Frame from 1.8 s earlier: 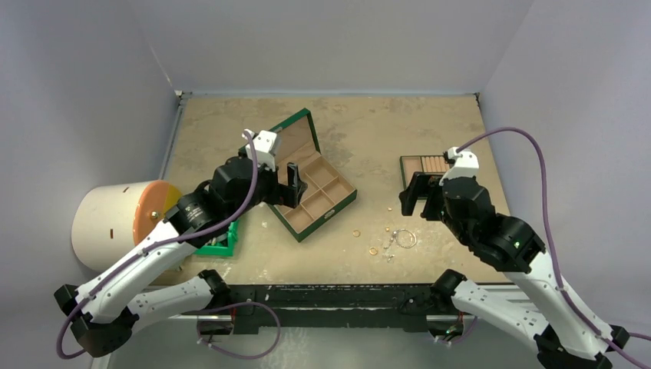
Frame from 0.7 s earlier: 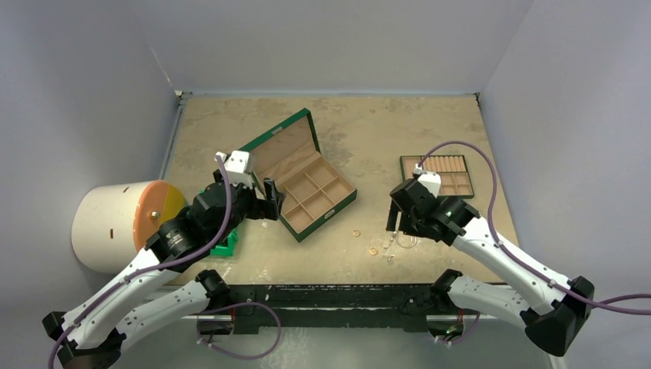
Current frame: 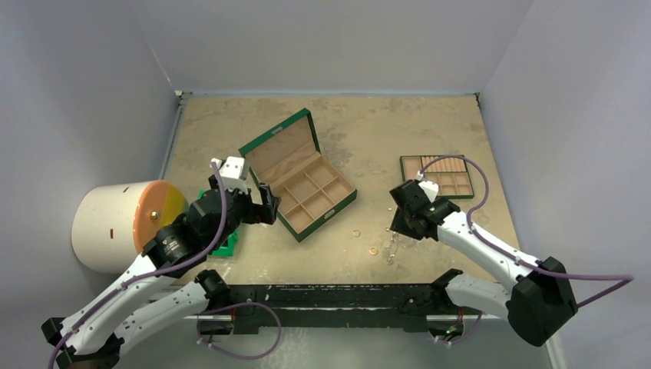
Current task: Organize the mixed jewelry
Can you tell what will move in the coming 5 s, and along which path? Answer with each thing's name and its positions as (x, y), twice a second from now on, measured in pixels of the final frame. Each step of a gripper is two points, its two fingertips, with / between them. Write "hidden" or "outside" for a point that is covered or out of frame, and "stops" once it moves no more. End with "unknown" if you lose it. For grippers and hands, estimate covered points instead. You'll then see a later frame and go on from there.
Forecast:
silver bangle: (406, 239) (406, 239) (406, 239) (405, 236) (406, 221) (393, 201) (348, 176) (322, 174) stops
robot's left gripper: (247, 191)/(279, 197) (246, 192)/(278, 197) (246, 192)/(278, 198) (246, 192)/(278, 197) (246, 192)/(278, 197) (244, 191)/(277, 197) (235, 190)/(268, 193) stops
robot's right gripper: (395, 228)/(406, 231) (391, 227)/(400, 231) (392, 229)/(398, 232) (394, 232)/(396, 233) (400, 226)/(403, 227) (395, 185)/(398, 185) (343, 167)/(345, 166) (314, 167)/(316, 166) (312, 173)/(314, 173) (315, 166)/(317, 166) (315, 168)/(317, 169)

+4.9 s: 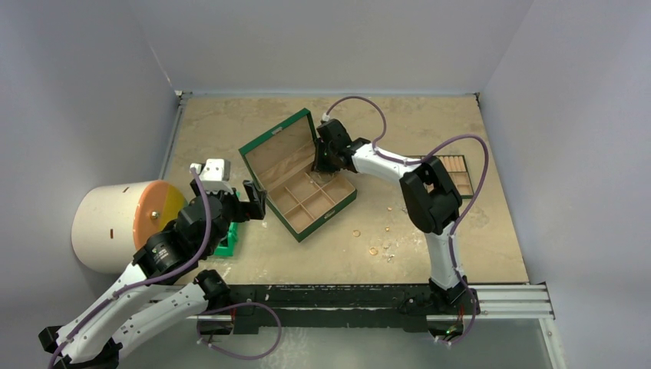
robot's right gripper: (315, 169)/(317, 169) (313, 166)/(323, 168) (326, 163)/(336, 164) (378, 159)/(389, 160) (417, 168)/(426, 169) (422, 175)/(430, 178) (423, 172)/(431, 174) (422, 174)/(429, 176) (423, 173)/(428, 175) stops

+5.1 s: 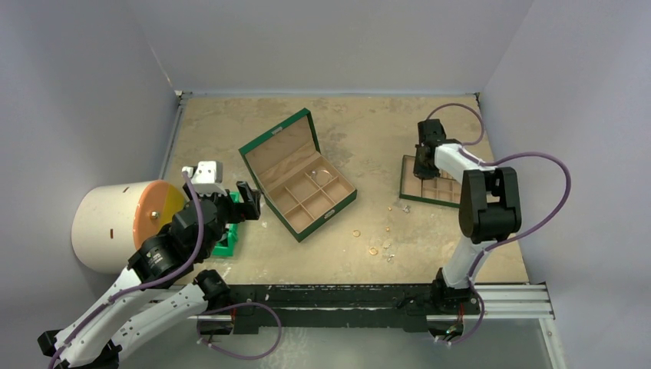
green divided insert tray: (435, 181) (424, 163) (381, 157) (323, 172) (313, 185) (310, 190) stops
robot's right gripper: (422, 177)/(422, 177) (414, 156)/(414, 156) (368, 154)/(368, 154) (316, 173)/(316, 173) (306, 188)/(306, 188) (300, 195)/(300, 195) (298, 199)/(298, 199) (294, 203)/(299, 199) (298, 188)/(306, 183) (338, 169)/(351, 164) (337, 172)/(349, 169)

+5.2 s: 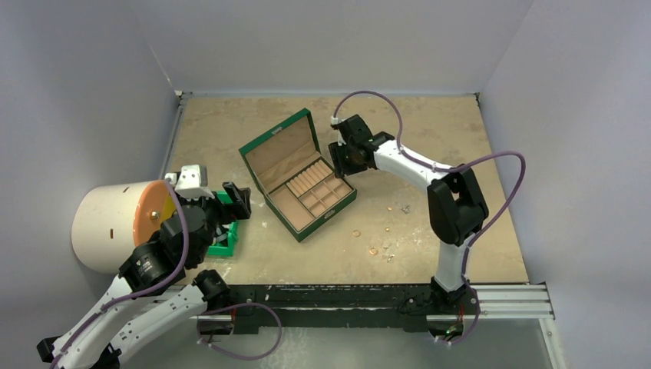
green divided insert tray: (310, 194) (308, 191) (305, 188) (318, 185) (329, 186) stops
green lidded jewelry box: (297, 174) (296, 170) (295, 166) (311, 163) (325, 163) stops
robot's right gripper: (336, 175)/(348, 172) (338, 179)/(343, 178) (340, 178)/(340, 178) (359, 184)/(359, 184) (363, 186)/(367, 186) (365, 172)/(376, 172) (362, 206)/(372, 206) (354, 225)/(363, 227) (356, 228)/(362, 230) (357, 231)/(362, 232) (359, 233)/(362, 234)

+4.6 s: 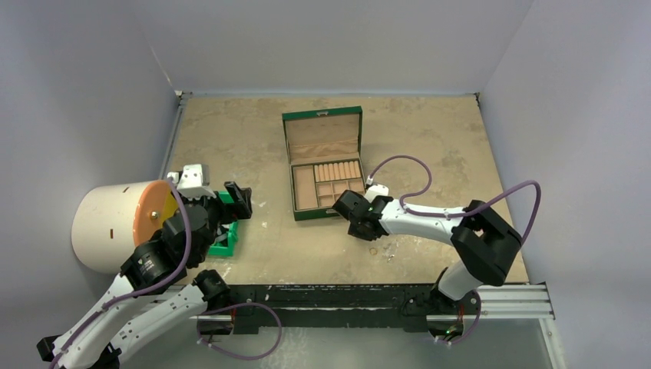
small gold ring: hidden hidden hidden hidden (338, 209) (330, 210) (328, 209) (327, 205) stops
robot's left gripper: (215, 191)/(249, 188) (215, 191)/(249, 188) (216, 191)/(250, 188) (225, 190)/(259, 189) (272, 192)/(295, 191) (309, 202)/(321, 201) (320, 200)/(326, 199) stops
robot's right gripper: (357, 231)/(362, 233) (360, 233)/(362, 234) (361, 232)/(361, 232) (359, 228)/(359, 228) (345, 207)/(345, 207) (335, 205)/(335, 205) (332, 208)/(332, 208) (330, 202)/(330, 202) stops

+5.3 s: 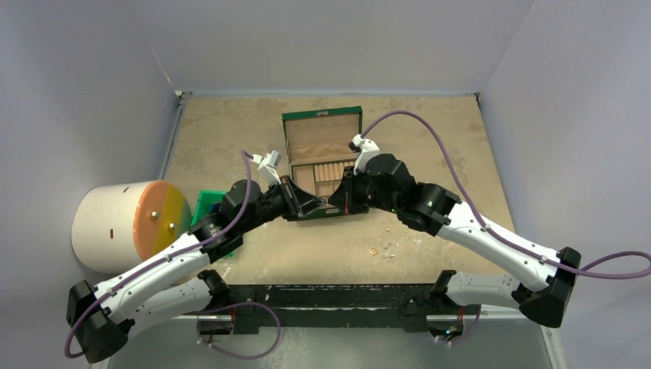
small gold ring: (325, 203) (320, 201) (310, 200) (314, 199) (321, 198) (321, 199) (320, 199) (319, 199) (318, 199) (322, 184) hidden
robot's left gripper: (324, 201)/(324, 201) (319, 200)/(319, 200) (305, 200)/(306, 200) (315, 197)/(315, 197) (317, 197)/(318, 197) (318, 198)/(318, 198) (318, 198)/(319, 199) (319, 199)/(319, 199) (317, 197)/(319, 199) (277, 185)/(291, 189) (232, 191)/(254, 192)
robot's right gripper: (329, 199)/(329, 199) (326, 201)/(333, 198) (320, 193)/(325, 190) (319, 198)/(321, 192) (322, 200)/(323, 195) (324, 199)/(324, 196) (324, 198)/(324, 196) (323, 198)/(323, 197) (323, 197)/(323, 197) (330, 175)/(330, 175) (352, 171)/(352, 171)

